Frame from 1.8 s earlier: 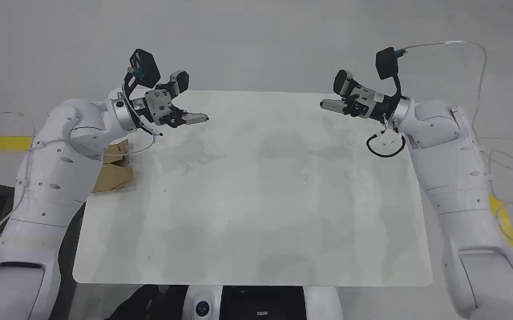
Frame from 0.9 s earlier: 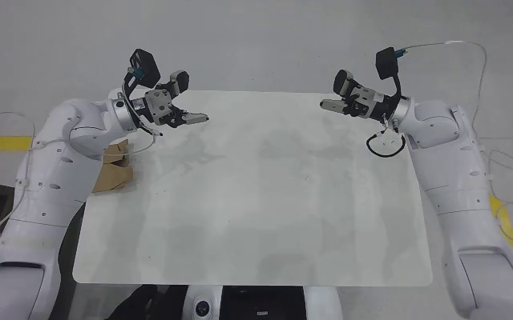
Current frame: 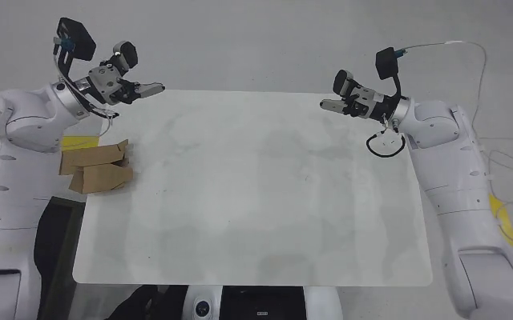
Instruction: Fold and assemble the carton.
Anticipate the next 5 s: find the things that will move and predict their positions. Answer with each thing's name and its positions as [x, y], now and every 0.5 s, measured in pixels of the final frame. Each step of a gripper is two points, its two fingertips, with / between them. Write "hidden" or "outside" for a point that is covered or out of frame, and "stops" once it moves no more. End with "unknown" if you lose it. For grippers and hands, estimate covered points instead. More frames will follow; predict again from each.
brown cardboard carton: [95, 166] [95, 166] [95, 166] [95, 166] [95, 166] [95, 166] [95, 166] [95, 168] [93, 155] [97, 124] [115, 94]
robot's left gripper: [134, 48]/[163, 90] [64, 76]/[92, 82] [16, 120]/[36, 104] [19, 153]/[39, 128] [24, 155]/[39, 128] [32, 185]/[29, 147] [59, 203]/[54, 164] [77, 189]/[69, 153] [78, 152]/[77, 151] [59, 109]/[59, 109] [94, 75]/[94, 74]

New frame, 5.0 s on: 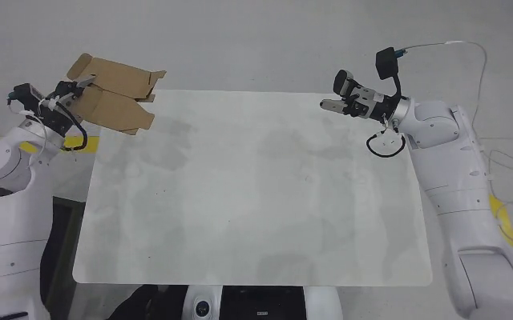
brown cardboard carton: [115, 94] [171, 102] [212, 131] [230, 150] [232, 154] [232, 154] [233, 155] [241, 157] [252, 160] [263, 162] [263, 162]
robot's left gripper: [94, 75]/[94, 74] [158, 69]/[158, 68] [216, 100]/[216, 100] [240, 121]/[240, 120] [240, 120]/[240, 120] [240, 120]/[240, 120] [240, 120]/[240, 120] [244, 132]/[244, 132] [272, 139]/[272, 139] [282, 134]/[282, 134] [284, 132]/[284, 132]
robot's right gripper: [322, 106]/[332, 78] [322, 106]/[332, 78] [322, 106]/[332, 78] [322, 106]/[332, 78] [322, 106]/[332, 78] [322, 106]/[332, 78] [322, 106]/[332, 78] [318, 117]/[325, 94] [308, 132]/[301, 123] [295, 145]/[289, 140] [283, 153]/[279, 150]

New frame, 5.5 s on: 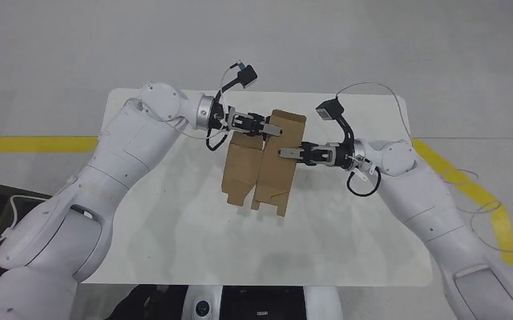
brown cardboard carton: [263, 162] [276, 147] [288, 134] [291, 129] [293, 123] [293, 125] [280, 153] [273, 168] stops
robot's left gripper: [282, 131]/[282, 132] [252, 99]/[256, 99] [258, 122]/[261, 121] [258, 128]/[265, 126] [260, 131]/[264, 127] [262, 125]/[262, 125] [249, 141]/[249, 141] [241, 160]/[241, 160] [239, 161]/[239, 161] [239, 162]/[239, 162] [234, 151]/[235, 146]
robot's right gripper: [278, 152]/[278, 152] [285, 145]/[285, 145] [301, 123]/[300, 122] [308, 116]/[308, 116] [310, 113]/[310, 113] [315, 109]/[312, 109] [329, 134]/[319, 128] [325, 152]/[309, 149] [307, 165]/[300, 165] [301, 171]/[300, 171] [302, 167]/[302, 167]

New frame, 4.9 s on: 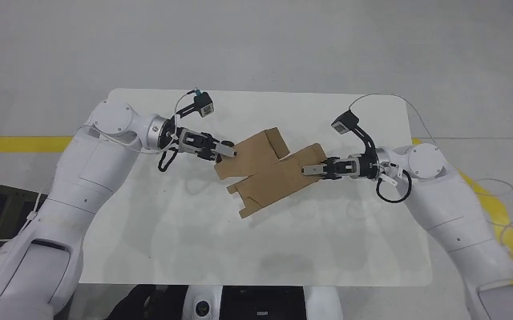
brown cardboard carton: [269, 170] [277, 154] [281, 150] [277, 150] [275, 150] [275, 150] [274, 151] [273, 152] [273, 150] [262, 155] [264, 159]
robot's left gripper: [236, 156]/[236, 153] [235, 149]/[234, 133] [236, 145]/[231, 129] [242, 141]/[236, 123] [242, 145]/[238, 127] [242, 149]/[243, 135] [243, 149]/[245, 142] [242, 147]/[244, 143] [243, 142]/[243, 142] [245, 144]/[245, 144] [257, 153]/[257, 152]
robot's right gripper: [301, 170]/[301, 170] [306, 158]/[306, 158] [308, 155]/[308, 155] [304, 155]/[304, 155] [302, 154]/[302, 154] [302, 154]/[302, 154] [302, 154]/[302, 154] [301, 155]/[301, 155] [299, 156]/[299, 156] [320, 142]/[319, 137] [302, 157]/[289, 144]

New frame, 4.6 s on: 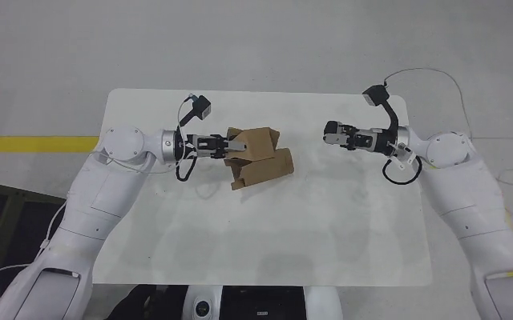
brown cardboard carton: [258, 158] [266, 160] [270, 161] [271, 163] [274, 165] [278, 165] [281, 164] [284, 163] [284, 160] stops
robot's left gripper: [246, 146]/[246, 146] [257, 151]/[257, 151] [260, 153]/[260, 153] [261, 154]/[261, 154] [261, 157]/[261, 157] [260, 158]/[261, 158] [260, 158]/[260, 158] [259, 156]/[262, 153] [262, 147]/[253, 134] [272, 150]/[265, 138] [274, 153]/[272, 144]
robot's right gripper: [326, 139]/[323, 131] [294, 159]/[284, 148] [289, 157]/[286, 152] [285, 159]/[282, 155] [284, 153]/[281, 152] [281, 155]/[278, 155] [275, 158]/[273, 159] [275, 158]/[275, 158] [276, 155]/[276, 155] [271, 155]/[271, 155] [270, 154]/[270, 154]

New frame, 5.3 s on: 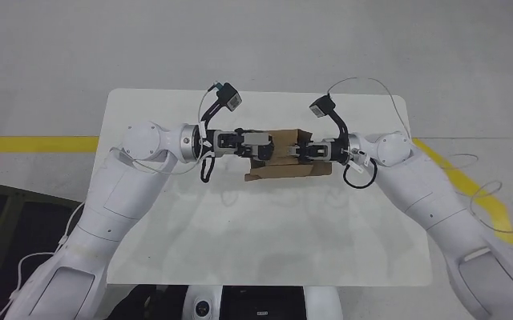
brown cardboard carton: [285, 154] [288, 158] [280, 168] [279, 173] [288, 157] [291, 142] [295, 131] [295, 133] [290, 137] [289, 135] [290, 129]
robot's left gripper: [272, 147]/[269, 138] [260, 153]/[262, 145] [255, 147]/[256, 140] [258, 146]/[258, 139] [256, 144]/[258, 139] [264, 153]/[270, 150] [273, 161]/[280, 159] [263, 145]/[268, 143] [254, 141]/[260, 136] [258, 142]/[264, 138] [269, 150]/[275, 147]
robot's right gripper: [275, 150]/[275, 150] [279, 154]/[279, 154] [271, 170]/[271, 170] [266, 175]/[266, 175] [279, 153]/[279, 153] [283, 140]/[283, 140] [288, 124]/[288, 124] [287, 129]/[287, 129] [281, 135]/[281, 135] [279, 133]/[279, 133] [280, 123]/[280, 123]

